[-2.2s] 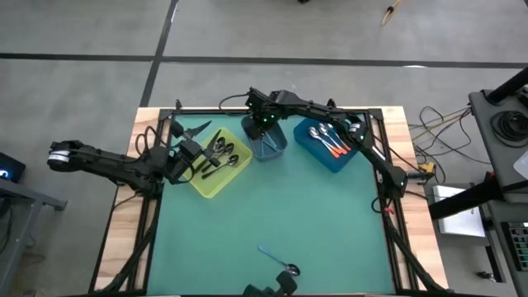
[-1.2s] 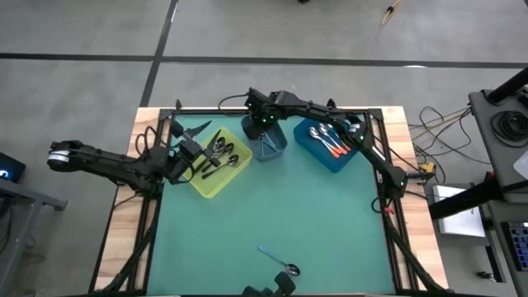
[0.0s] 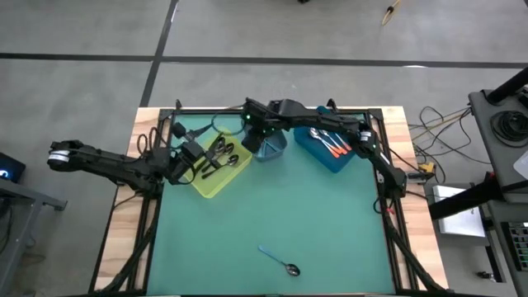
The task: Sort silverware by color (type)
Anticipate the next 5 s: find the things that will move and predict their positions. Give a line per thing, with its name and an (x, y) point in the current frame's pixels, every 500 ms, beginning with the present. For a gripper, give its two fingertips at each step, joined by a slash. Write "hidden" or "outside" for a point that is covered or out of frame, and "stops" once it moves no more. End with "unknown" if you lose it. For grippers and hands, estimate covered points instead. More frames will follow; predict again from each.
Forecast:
robot's left gripper: (214, 124)/(221, 131) (230, 140)/(234, 149) (236, 166)/(237, 176) (249, 194)/(248, 205) (261, 222)/(259, 232) (274, 240)/(272, 250) (279, 253)/(275, 264) (280, 257)/(275, 267) (280, 256)/(277, 264) (278, 258)/(278, 259) (278, 255)/(278, 255)
robot's right gripper: (255, 133)/(258, 129) (257, 158)/(259, 154) (265, 179)/(266, 175) (276, 206)/(277, 202) (282, 239)/(282, 234) (285, 251)/(285, 246) stops

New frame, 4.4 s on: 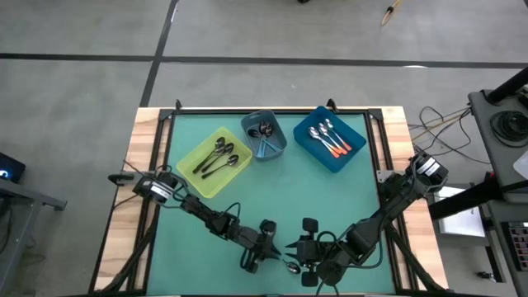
blue-handled spoon: (282, 261) (284, 255) (282, 239) (268, 216) (261, 209) stops
robot's left gripper: (279, 257)/(278, 261) (278, 257)/(278, 257) (276, 241)/(276, 241) (260, 215)/(260, 215) (255, 210)/(255, 211) stops
robot's right gripper: (286, 253)/(286, 248) (287, 253)/(287, 248) (288, 246)/(289, 241) (288, 237)/(290, 233) (285, 216)/(288, 213) (280, 209)/(282, 206) (278, 209)/(282, 204) (272, 202)/(277, 198) (269, 199)/(273, 195) stops

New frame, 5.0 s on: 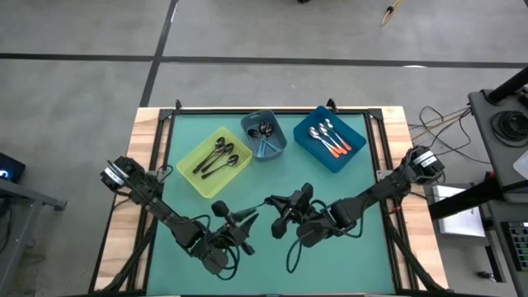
blue-handled spoon: (261, 205) (271, 212) (271, 219) (270, 225) (263, 227) (262, 226) (260, 224) (260, 224) (258, 223) (256, 218) (250, 210)
robot's left gripper: (256, 210)/(257, 212) (262, 225)/(264, 234) (266, 222)/(267, 235) (264, 221)/(264, 235) (265, 221)/(265, 235) (265, 226)/(265, 227) (265, 224)/(265, 224) (265, 224)/(265, 224) (265, 222)/(265, 222) (264, 216)/(264, 216) (258, 207)/(258, 207)
robot's right gripper: (271, 198)/(271, 198) (275, 204)/(275, 204) (279, 214)/(279, 214) (270, 220)/(270, 220) (263, 223)/(263, 222) (263, 222)/(263, 222) (264, 222)/(264, 222) (264, 224)/(264, 223) (264, 227)/(264, 220) (260, 224)/(260, 218) (271, 233)/(272, 229)

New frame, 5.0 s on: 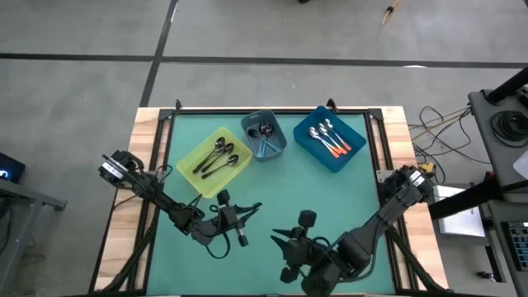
blue-handled spoon: (250, 210) (250, 210) (250, 209) (250, 209) (249, 210) (249, 210) (252, 204) (256, 196) (251, 165) (257, 124) (260, 116)
robot's left gripper: (258, 207)/(258, 207) (259, 206)/(259, 206) (259, 206)/(259, 206) (259, 206)/(259, 206) (260, 206)/(260, 206) (260, 206)/(260, 206) (259, 207)/(262, 214) (251, 199)/(255, 210) (235, 182)/(240, 192) (224, 149)/(230, 158) (222, 119)/(228, 127)
robot's right gripper: (271, 233)/(272, 229) (267, 219)/(270, 214) (255, 214)/(261, 205) (251, 208)/(256, 202) (253, 204)/(254, 204) (254, 204)/(254, 204) (255, 202)/(255, 202) (256, 192)/(257, 192) (253, 168)/(253, 168) (257, 129)/(257, 129) (262, 111)/(262, 111)

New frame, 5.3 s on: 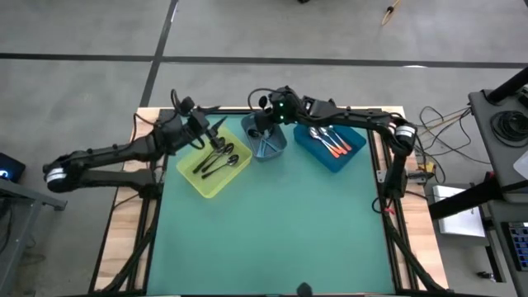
blue-handled spoon: (262, 111) (260, 119) (259, 125) (258, 129) (257, 133) (257, 137) (258, 139) stops
robot's left gripper: (220, 108)/(226, 116) (225, 105)/(231, 113) (225, 105)/(231, 113) (229, 110)/(234, 118) (244, 110)/(247, 119) (247, 104)/(250, 112) (246, 102)/(249, 110) (246, 103)/(249, 110) (251, 130)/(252, 138) (221, 151)/(220, 160) (208, 150)/(207, 160)
robot's right gripper: (263, 112)/(263, 112) (261, 119)/(261, 119) (261, 121)/(261, 121) (262, 119)/(262, 119) (262, 119)/(262, 119) (263, 121)/(263, 121) (262, 123)/(263, 123) (261, 126)/(264, 122) (254, 145)/(255, 141) (264, 171)/(264, 169) (298, 172)/(298, 170)

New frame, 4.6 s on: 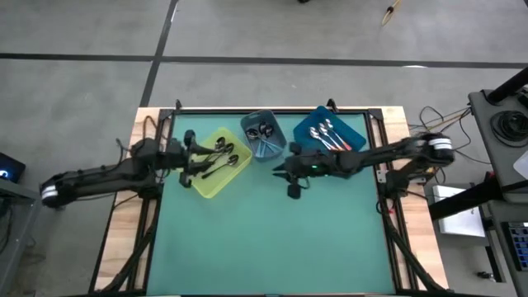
robot's left gripper: (216, 152)/(215, 161) (208, 151)/(207, 161) (209, 157)/(208, 165) (209, 163)/(209, 164) (210, 157)/(210, 158) stops
robot's right gripper: (270, 173)/(270, 170) (304, 172)/(304, 169) (326, 173)/(326, 171) (332, 176)/(332, 173) stops

